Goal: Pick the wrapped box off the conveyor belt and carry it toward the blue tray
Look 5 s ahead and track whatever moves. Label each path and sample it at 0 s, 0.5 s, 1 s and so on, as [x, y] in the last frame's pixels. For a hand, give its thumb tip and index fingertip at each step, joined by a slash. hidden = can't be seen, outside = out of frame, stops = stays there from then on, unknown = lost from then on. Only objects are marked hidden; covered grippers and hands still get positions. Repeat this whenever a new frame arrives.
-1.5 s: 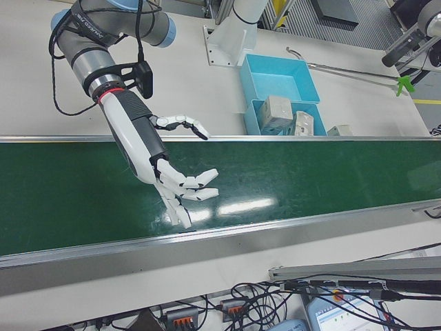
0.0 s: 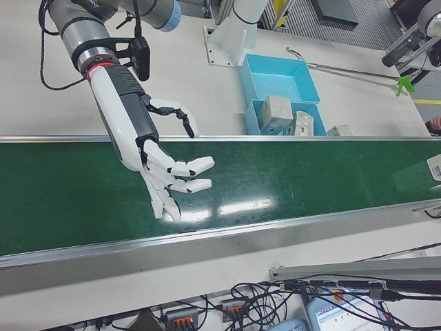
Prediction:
large white wrapped box: [440, 166] [439, 166] [438, 165] [437, 165] [434, 164] [430, 164] [426, 164] [421, 164] [415, 164] [409, 164] [404, 165]
small white box: [340, 134] [340, 134] [340, 134] [340, 134] [342, 134] [344, 134] [350, 134] [364, 132] [378, 130] stops
metal reacher tool with green handle: [358, 72] [359, 74] [370, 91] [384, 111] [393, 119] [401, 119] [408, 118] [416, 115] [424, 112] [425, 111] [420, 113]
white five-fingered robot hand: [195, 137]/[213, 161] [220, 121]/[231, 144] [227, 116]/[237, 136] [229, 115]/[240, 130] [231, 113]/[242, 127] [232, 111]/[242, 125] [236, 113]/[247, 131] [246, 123]/[258, 151] [255, 133]/[269, 171] [256, 142]/[269, 180] [250, 151]/[260, 182]
human hand: [427, 123]/[430, 128] [407, 92]/[404, 99] [414, 95]/[411, 103] [429, 107]/[427, 117] [435, 111]/[433, 121] [435, 107]/[433, 118] [435, 105]/[433, 116] outside outside outside outside

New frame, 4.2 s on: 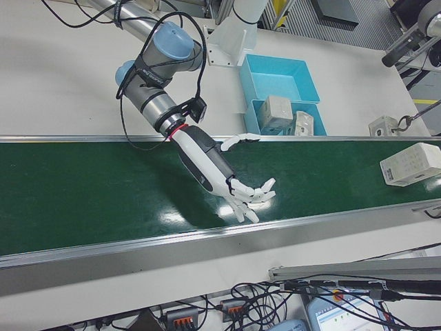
large white wrapped box: [413, 164] [407, 164] [401, 165] [394, 165] [387, 166] [381, 166] [374, 166] [366, 166] [359, 167] [351, 167] [343, 168]
small white box: [384, 130] [381, 130] [378, 130] [400, 131] [411, 132] [411, 132] [411, 132] hidden hidden hidden hidden
metal reacher tool with green handle: [427, 110] [423, 112] [419, 113] [428, 117] [419, 110] [395, 95] [371, 81] [360, 74] stops
white five-fingered robot hand: [260, 138]/[274, 179] [254, 146]/[265, 181] [247, 154]/[257, 182] [254, 136]/[262, 181] [259, 125]/[268, 178] [260, 124]/[271, 174] [262, 124]/[274, 170] [262, 124]/[275, 169] [262, 125]/[275, 169] [261, 125]/[274, 170] [261, 131]/[273, 171]
human hand: outside outside [440, 103]/[439, 112] outside outside outside [420, 122]/[422, 128] outside outside outside [434, 129]/[436, 132]

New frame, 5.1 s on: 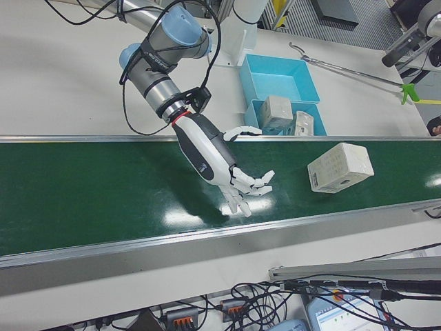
large white wrapped box: [340, 168] [332, 168] [324, 169] [316, 169] [306, 170] [296, 170] [285, 171] [277, 171] [275, 164] [285, 146] [295, 128]
white five-fingered robot hand: [261, 132]/[273, 172] [262, 132]/[274, 174] [264, 132]/[275, 176] [265, 132]/[277, 178] [266, 136]/[279, 179] [268, 138]/[281, 180] [270, 139]/[283, 181] [271, 140]/[284, 182] [275, 135]/[287, 175] [287, 118]/[297, 157] [298, 101]/[308, 138]
human hand: [434, 129]/[436, 132] [430, 128]/[430, 132] [427, 127]/[424, 132] [424, 126]/[419, 132] [424, 125]/[420, 130] outside outside outside outside outside outside

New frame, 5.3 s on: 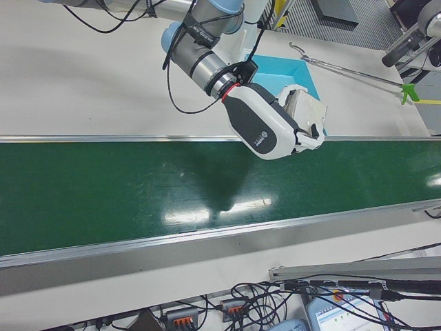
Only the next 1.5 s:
large white wrapped box: [302, 116] [311, 101] [318, 91] [317, 100]
white five-fingered robot hand: [306, 90]/[315, 126] [311, 77]/[325, 109] [313, 66]/[333, 96] [308, 68]/[333, 94]

